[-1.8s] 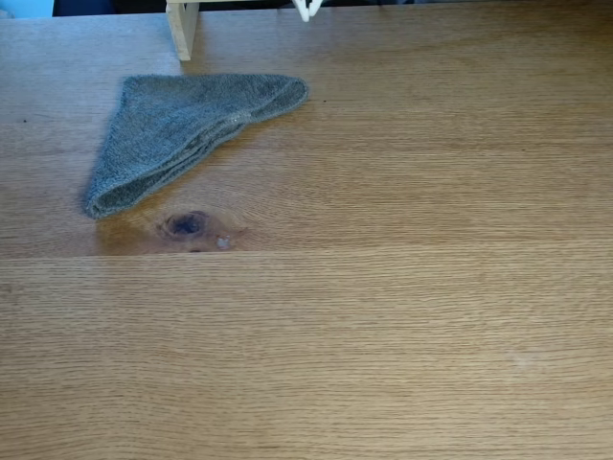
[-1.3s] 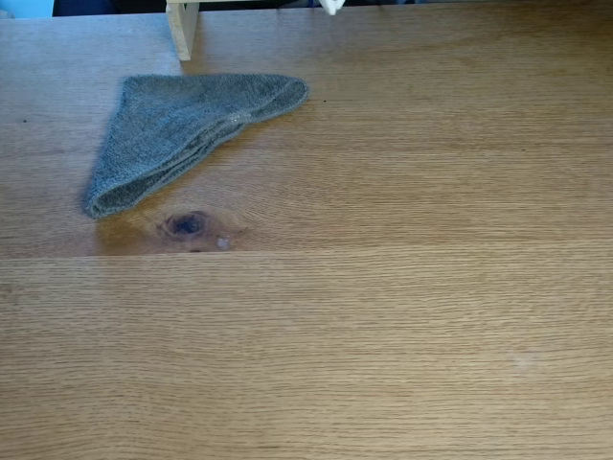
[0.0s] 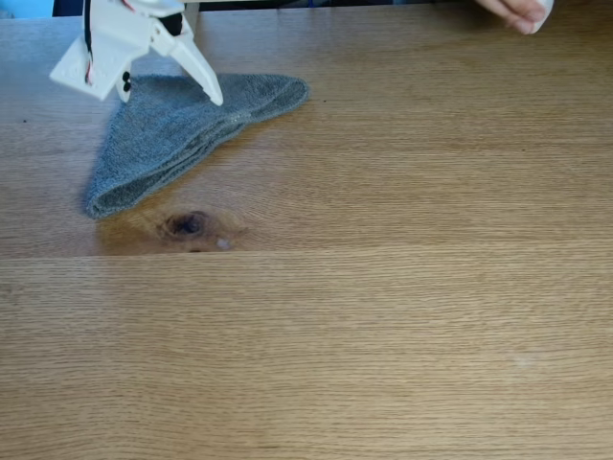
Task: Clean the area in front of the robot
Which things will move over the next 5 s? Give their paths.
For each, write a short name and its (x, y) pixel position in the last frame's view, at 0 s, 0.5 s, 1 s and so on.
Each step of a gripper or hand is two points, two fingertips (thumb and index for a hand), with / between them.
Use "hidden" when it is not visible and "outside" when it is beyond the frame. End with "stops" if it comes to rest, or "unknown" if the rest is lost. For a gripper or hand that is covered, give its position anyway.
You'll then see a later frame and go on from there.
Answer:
gray folded cloth: (173, 130) (174, 130) (174, 130) (171, 125) (162, 112) (172, 111) (260, 159) (311, 203) (257, 240) (211, 253) (288, 231)
white robot gripper: (125, 102)/(219, 104) (134, 114)/(208, 116) (142, 126)/(197, 128) (144, 124)/(183, 127) (136, 102)/(163, 106) (148, 92)/(167, 97) (235, 136)/(255, 143) (285, 190)/(306, 198) (230, 239)/(252, 247) (184, 240)/(206, 248) (267, 217)/(290, 223)
human hand: (536, 2)/(540, 16) (543, 20)/(556, 42) (550, 37)/(572, 68) (555, 48)/(581, 83) outside outside outside outside outside (600, 111)/(593, 147) outside

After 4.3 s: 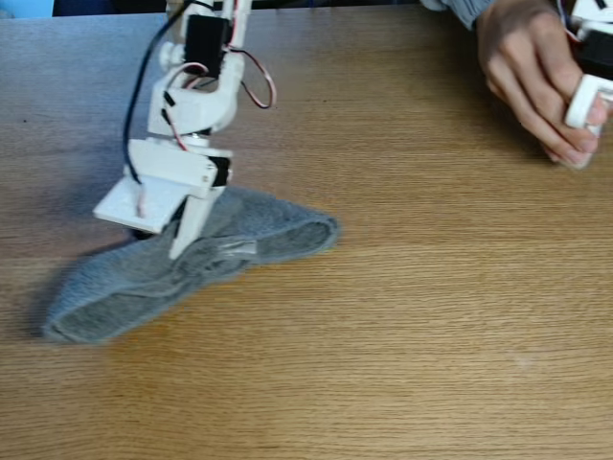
gray folded cloth: (180, 262) (257, 239) (334, 217) (282, 229) (198, 248) (256, 208) (327, 199) (278, 267) (201, 200) (134, 130) (117, 71)
white robot gripper: (150, 249)/(172, 259) (234, 227)/(256, 233) (317, 204)/(340, 207) (259, 216)/(282, 221) (167, 238)/(189, 243) (234, 198)/(257, 202) (311, 189)/(335, 193) (245, 264)/(268, 269) (172, 192)/(194, 197) (107, 119)/(128, 123) (88, 58)/(109, 61)
human hand: (600, 111)/(593, 147) outside outside outside (611, 66)/(611, 103) outside outside (611, 127)/(611, 168) outside outside outside

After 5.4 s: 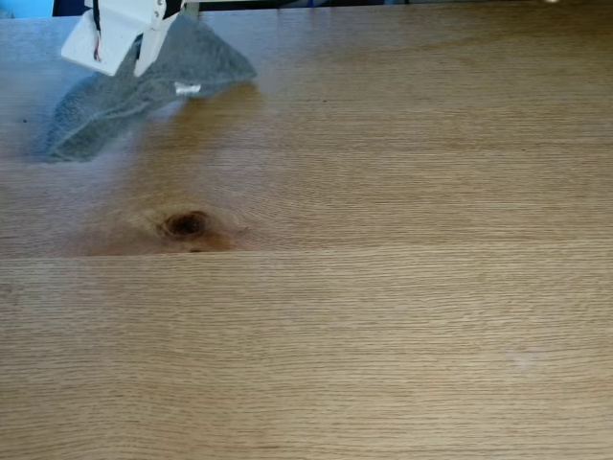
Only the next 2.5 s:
gray folded cloth: (142, 86) (134, 114) stops
white robot gripper: (116, 72)/(137, 76) (112, 76)/(182, 95) (180, 65)/(204, 69) (266, 37)/(272, 32) (265, 28)/(272, 23) (268, 24)/(275, 19)

